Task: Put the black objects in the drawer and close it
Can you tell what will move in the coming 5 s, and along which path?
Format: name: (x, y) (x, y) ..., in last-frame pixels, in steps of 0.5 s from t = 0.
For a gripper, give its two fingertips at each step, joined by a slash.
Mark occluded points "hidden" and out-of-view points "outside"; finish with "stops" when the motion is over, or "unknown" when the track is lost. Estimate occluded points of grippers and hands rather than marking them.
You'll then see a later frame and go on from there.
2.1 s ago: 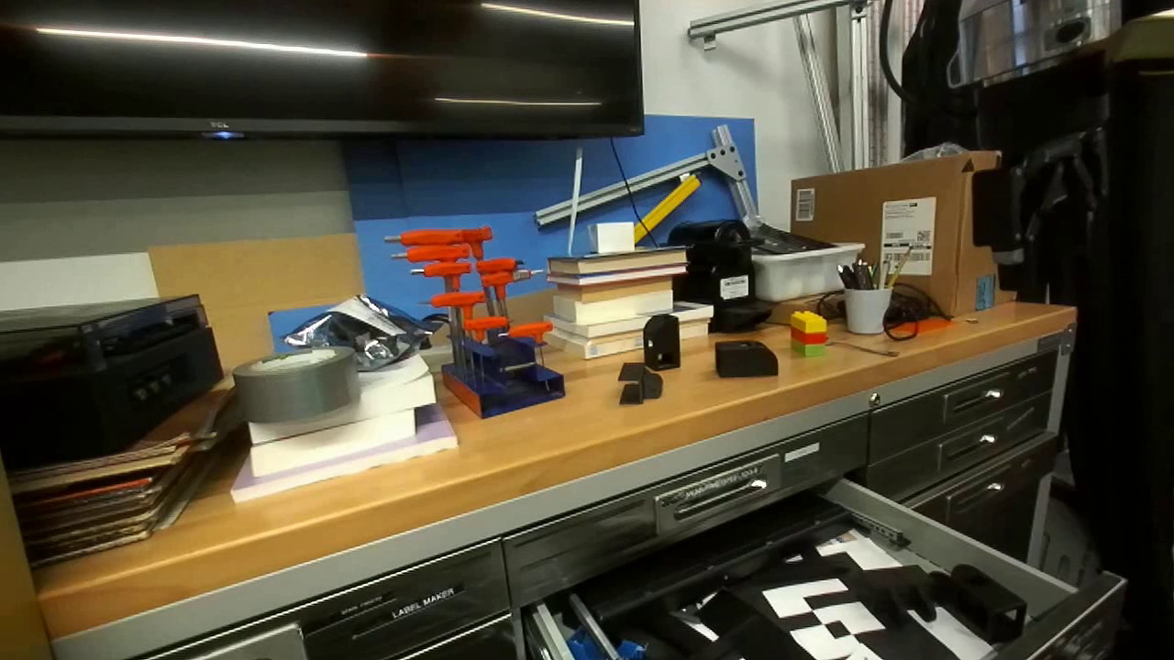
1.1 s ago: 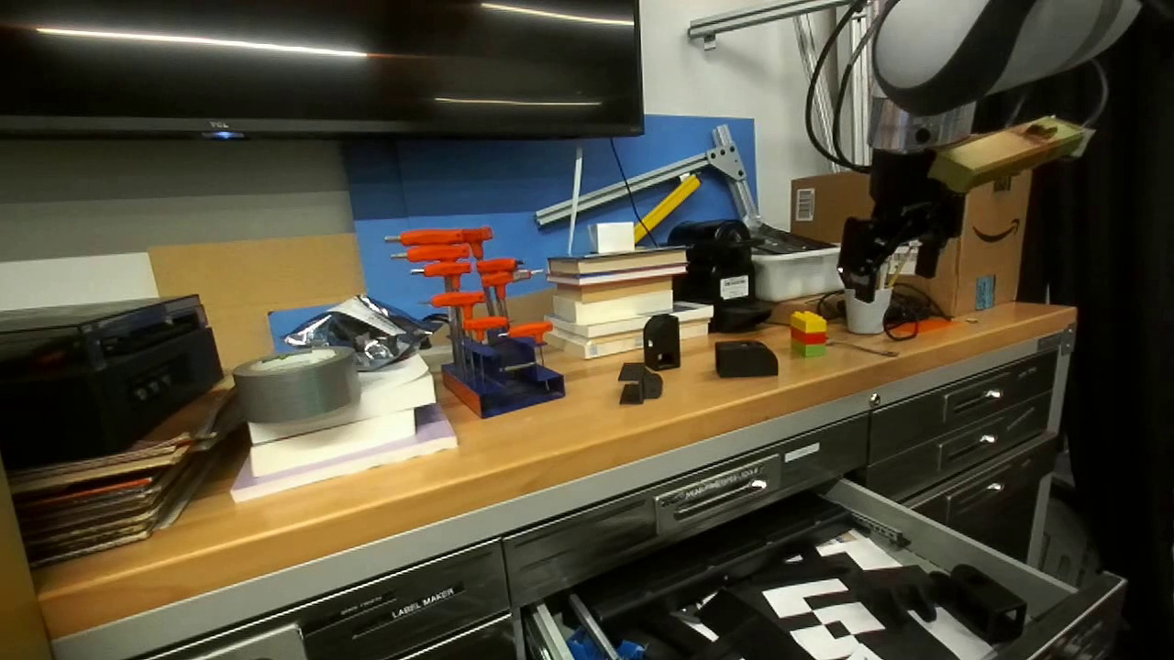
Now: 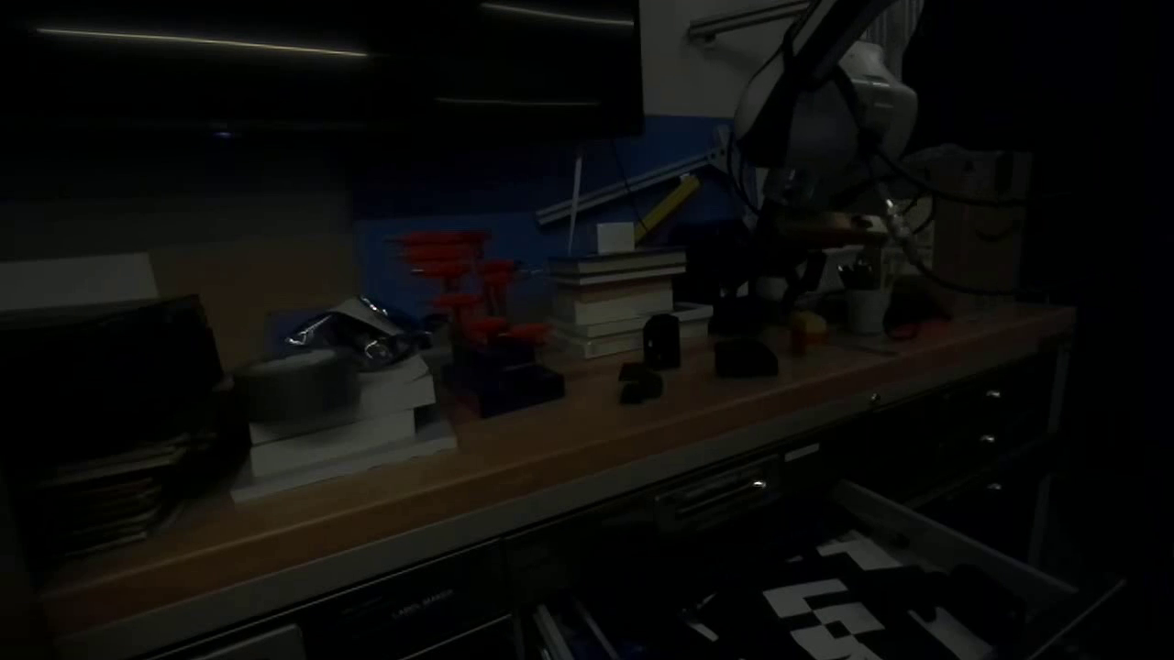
wide black plastic block: (745, 359) (745, 359) (745, 359) (745, 359) (745, 359) (744, 360) (742, 360) (740, 361) (741, 360) (746, 358) (769, 325)
gripper: (782, 314)/(730, 311) (766, 326)/(713, 322) (775, 333)/(720, 328) (777, 346)/(721, 341) (774, 351)/(718, 346) (760, 359)/(706, 354) (753, 363)/(700, 359) (756, 366)/(705, 363) (750, 364)/(713, 363) (760, 363)/(724, 364) (784, 328)/(743, 334)

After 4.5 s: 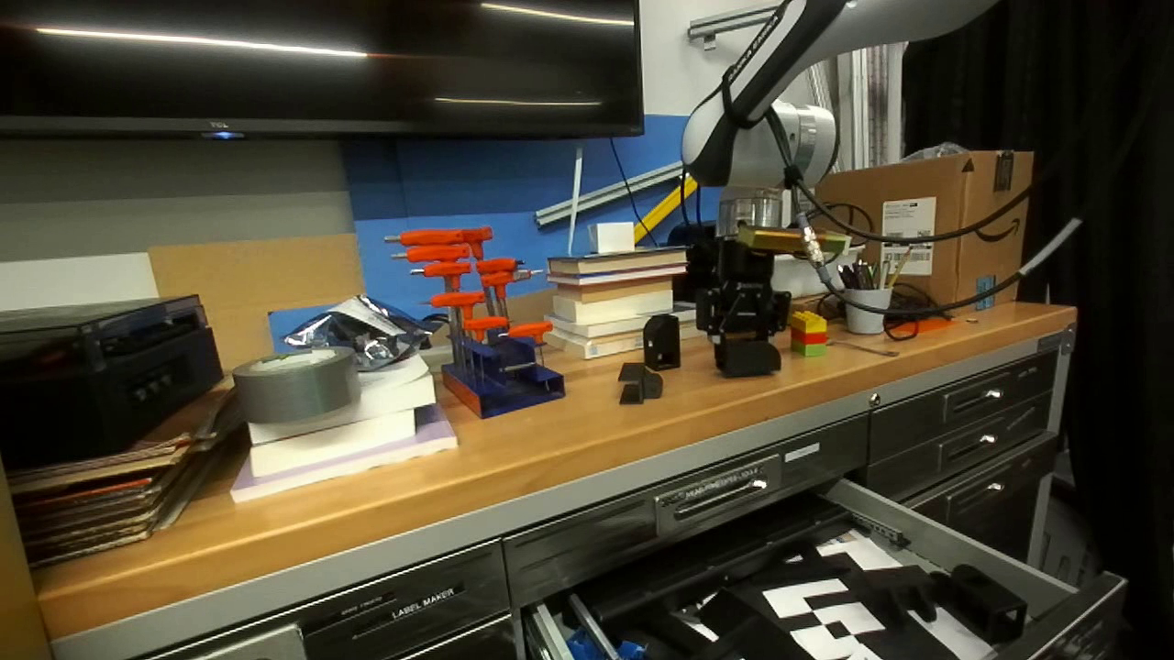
wide black plastic block: (747, 358) (771, 328) (809, 379) (831, 474) (820, 536) (787, 565) (793, 589) (804, 600) (816, 610) (825, 618) (825, 618)
gripper: (762, 361)/(726, 363) (785, 328)/(744, 334) (824, 383)/(777, 393) (845, 473)/(795, 482) (837, 530)/(786, 534) (795, 566)/(747, 566) (803, 592)/(754, 593) (822, 606)/(774, 610) (844, 607)/(778, 614) (845, 545)/(781, 557) (821, 411)/(763, 422)

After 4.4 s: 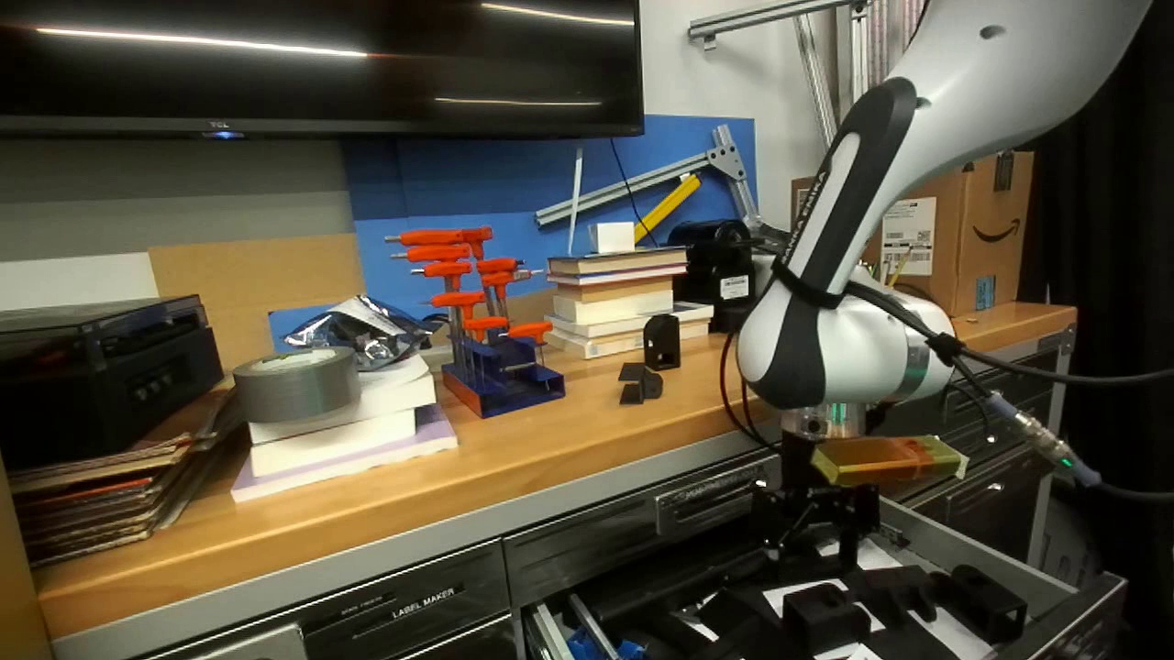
gripper: (844, 569)/(780, 579) (829, 435)/(771, 447) (788, 346)/(733, 354) (756, 341)/(701, 347) (713, 353)/(656, 357) (664, 349)/(604, 353) (650, 354)/(588, 358) (652, 365)/(589, 369) (654, 385)/(592, 387) (654, 395)/(598, 396) (640, 395)/(616, 395)

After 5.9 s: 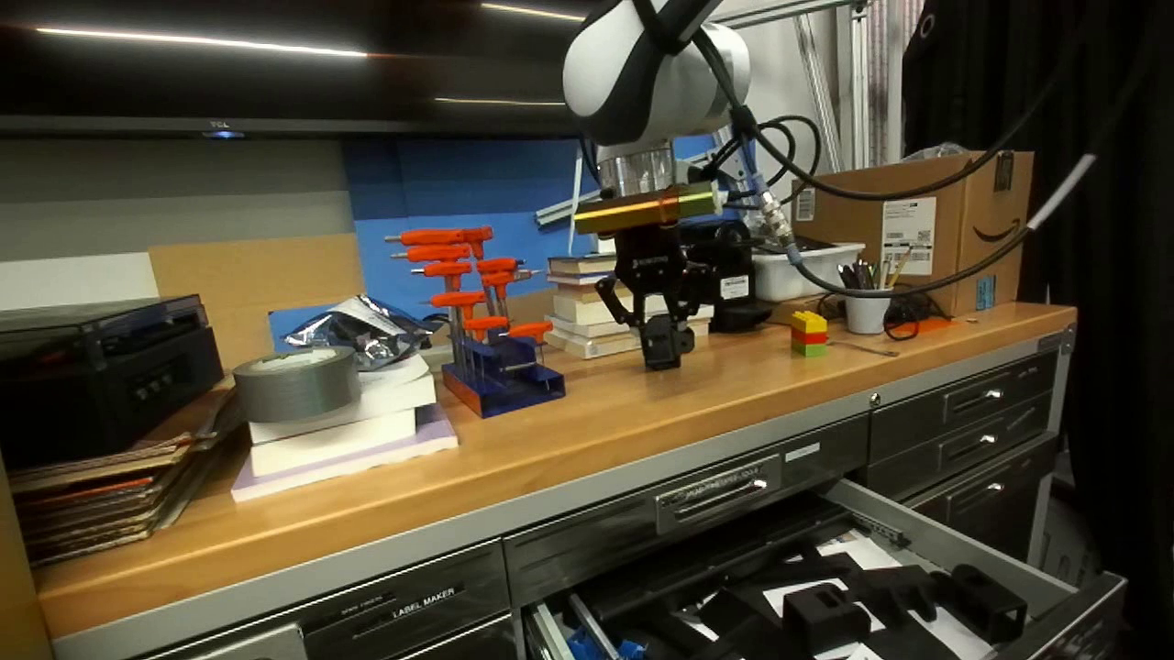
small black angled bracket: (670, 339) (738, 394) (796, 495) (868, 569) (903, 607) (921, 615) (944, 623) (960, 630) stops
gripper: (677, 351)/(650, 353) (748, 403)/(718, 408) (806, 500)/(773, 499) (860, 567)/(824, 561) (908, 613)/(868, 602) (928, 615)/(891, 601) (969, 636)/(931, 618) (980, 642)/(918, 609) (983, 632)/(889, 584) (956, 580)/(863, 554) (918, 471)/(834, 469)

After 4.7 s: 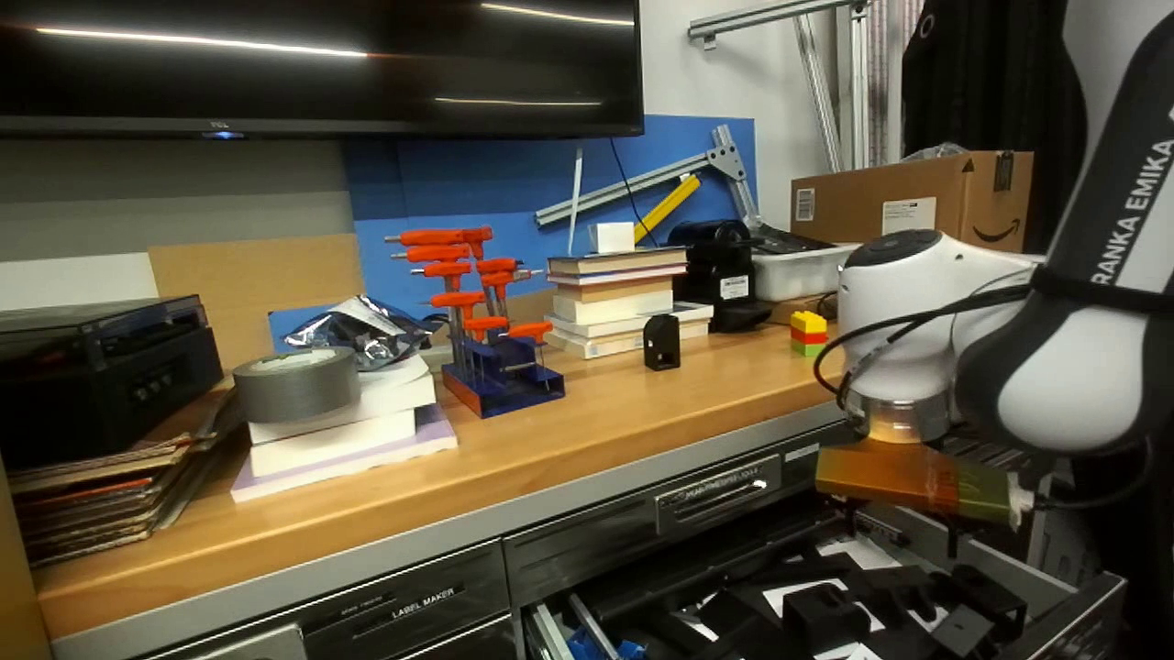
gripper: (945, 550)/(854, 533) (904, 421)/(824, 426) (855, 295)/(789, 311) (784, 301)/(733, 310) (723, 305)/(682, 311) (690, 306)/(652, 308) (683, 328)/(645, 329) (682, 344)/(645, 344) (679, 353)/(642, 352) (674, 356)/(645, 356) (673, 359)/(652, 360)

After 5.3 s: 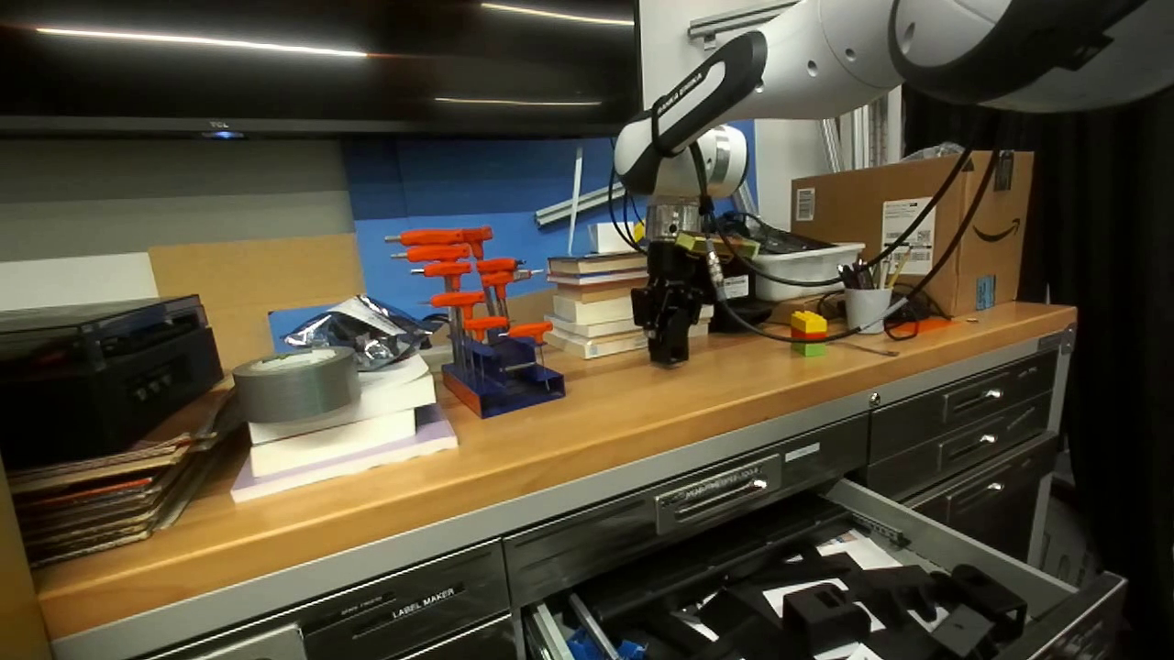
black mount with holes: (668, 337) (695, 294) (726, 279) (762, 321) (800, 392) (843, 442) (837, 467) (827, 491) (823, 514) (834, 539) (840, 554)
gripper: (680, 352)/(659, 354) (706, 305)/(683, 310) (741, 288)/(711, 296) (784, 312)/(746, 323) (823, 405)/(780, 412) (859, 460)/(816, 458) (847, 491)/(805, 481) (792, 483)/(754, 468) (844, 543)/(804, 524) (854, 580)/(814, 560) (847, 573)/(809, 554)

